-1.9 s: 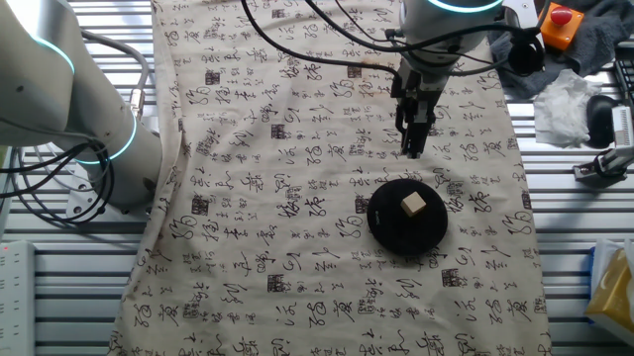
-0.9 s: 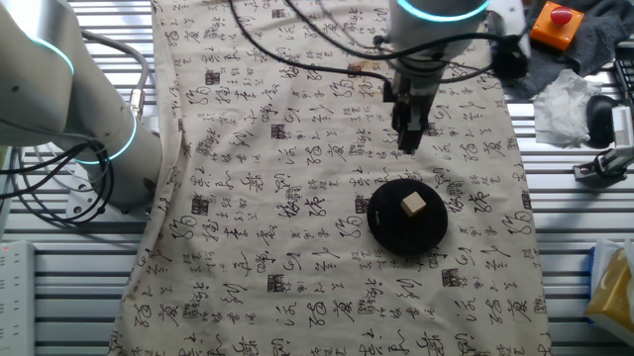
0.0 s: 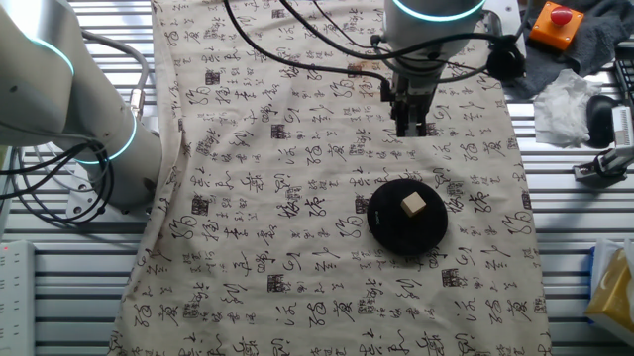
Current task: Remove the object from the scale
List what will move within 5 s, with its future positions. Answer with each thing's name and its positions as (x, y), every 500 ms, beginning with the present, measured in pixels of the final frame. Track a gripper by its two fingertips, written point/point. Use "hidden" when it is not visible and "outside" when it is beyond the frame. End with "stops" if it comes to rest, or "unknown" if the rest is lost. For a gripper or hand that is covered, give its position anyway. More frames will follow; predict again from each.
gripper: (402, 129)/(402, 129) (403, 129)/(403, 129) (402, 128)/(402, 129) (402, 115)/(403, 141) (405, 126)/(408, 150) (406, 129)/(409, 152) (406, 129)/(410, 152) (406, 129)/(409, 152) (406, 129)/(409, 152) (402, 120)/(403, 140) (402, 120)/(403, 140)

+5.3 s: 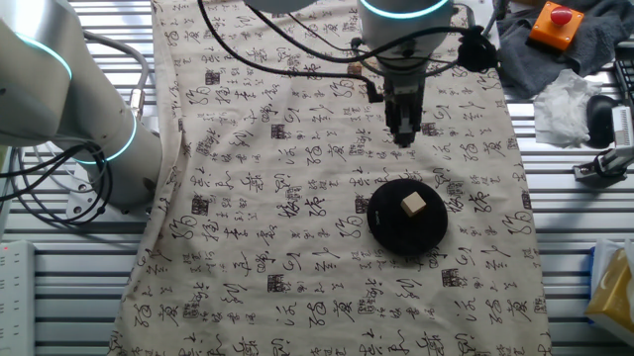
gripper: (400, 119)/(401, 139) (402, 120)/(403, 139) (402, 122)/(403, 137) (402, 116)/(405, 146) (413, 124)/(420, 155) (426, 133)/(434, 165) (432, 149)/(444, 180) (432, 165)/(445, 196) (430, 171)/(444, 201) (428, 173)/(442, 203) (426, 177)/(439, 207)

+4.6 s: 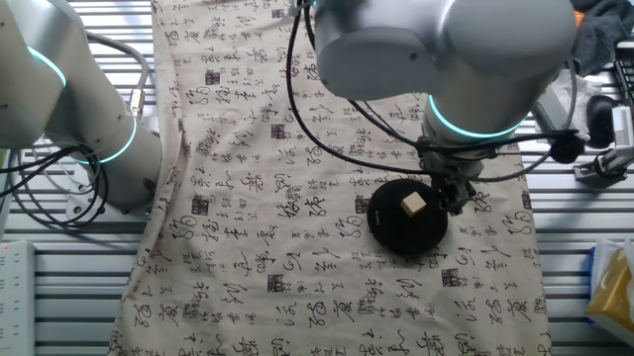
gripper: (428, 173)/(442, 203) (425, 177)/(438, 207) (426, 177)/(439, 207) (427, 177)/(438, 207) (427, 176)/(435, 207) (427, 176)/(436, 207) (427, 177)/(437, 207) (427, 181)/(436, 211) (429, 184)/(438, 214) (433, 186)/(441, 217) (428, 187)/(435, 217)

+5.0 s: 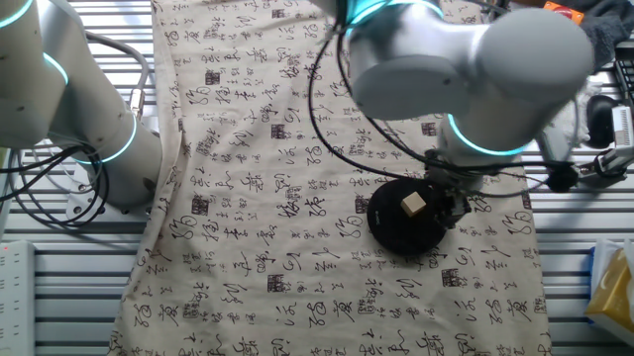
gripper: (428, 187)/(435, 217) (423, 188)/(430, 218) (423, 187)/(429, 217) (423, 187)/(429, 217) (423, 187)/(430, 217) (423, 187)/(430, 217) (423, 187)/(430, 217) (423, 187)/(430, 217) (421, 188)/(430, 217) (421, 187)/(432, 216) (414, 183)/(425, 212)

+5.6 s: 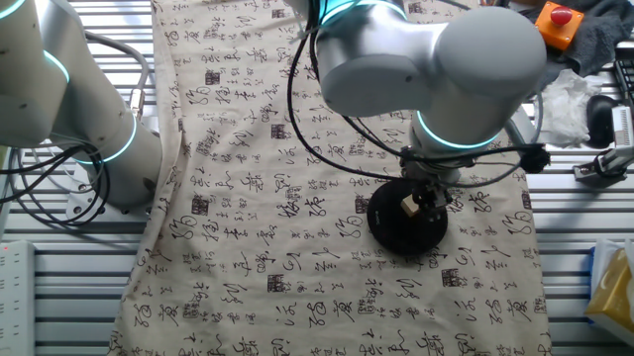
small wooden cube: (413, 205) (413, 205) (413, 205) (413, 205) (412, 206) (413, 208) (413, 207) (416, 198) (417, 178) (415, 159) (413, 145)
gripper: (407, 183)/(421, 210) (403, 186)/(421, 211) (404, 193)/(421, 219) (409, 193)/(426, 219) (410, 194)/(425, 219) (414, 199)/(422, 214) (415, 198)/(422, 210) (418, 188)/(424, 201) (421, 169)/(426, 181) (417, 150)/(421, 163) (413, 137)/(416, 150)

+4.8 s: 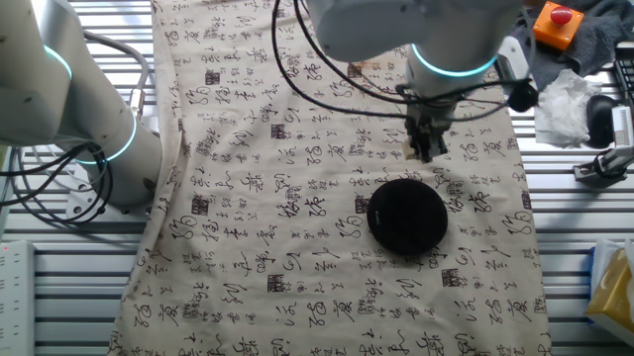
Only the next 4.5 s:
small wooden cube: (413, 149) (412, 141) (414, 139) (413, 138) (413, 138) (413, 139) (414, 136) (408, 119) (396, 94) (382, 65)
gripper: (414, 142)/(418, 155) (414, 135)/(417, 147) (415, 132)/(418, 145) (415, 133)/(418, 145) (413, 133)/(418, 145) (414, 133)/(419, 145) (414, 131)/(420, 142) (405, 106)/(409, 117) (391, 73)/(394, 84) (383, 60)/(384, 70)

